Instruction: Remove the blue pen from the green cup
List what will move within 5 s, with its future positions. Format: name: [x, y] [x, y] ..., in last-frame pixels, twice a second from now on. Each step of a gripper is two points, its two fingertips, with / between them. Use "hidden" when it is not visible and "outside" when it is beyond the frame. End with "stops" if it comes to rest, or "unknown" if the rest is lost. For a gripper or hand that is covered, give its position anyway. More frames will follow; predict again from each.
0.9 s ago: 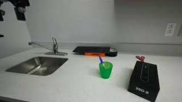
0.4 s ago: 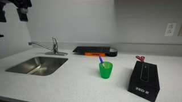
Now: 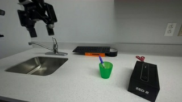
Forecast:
blue-capped marker pen: [104, 66] [104, 66] [104, 66] [104, 66] [104, 66] [104, 66] [104, 66] [104, 66] [104, 65] [106, 62] [104, 46]
gripper: [51, 34]/[35, 37] [82, 57]/[69, 54] [86, 59]/[74, 56] [92, 53]/[82, 50] [103, 55]/[96, 53] [106, 57]/[99, 55] [103, 56]/[97, 55] [103, 59]/[97, 57] [101, 60]/[99, 59] [104, 57]/[103, 57] [107, 39]/[105, 39]

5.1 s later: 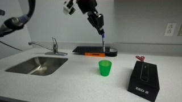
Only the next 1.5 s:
blue-capped marker pen: [104, 40] [78, 51] [70, 66] [77, 70]
gripper: [103, 34]/[102, 33] [74, 44]/[74, 43] [68, 60]/[67, 60] [75, 57]/[72, 56]

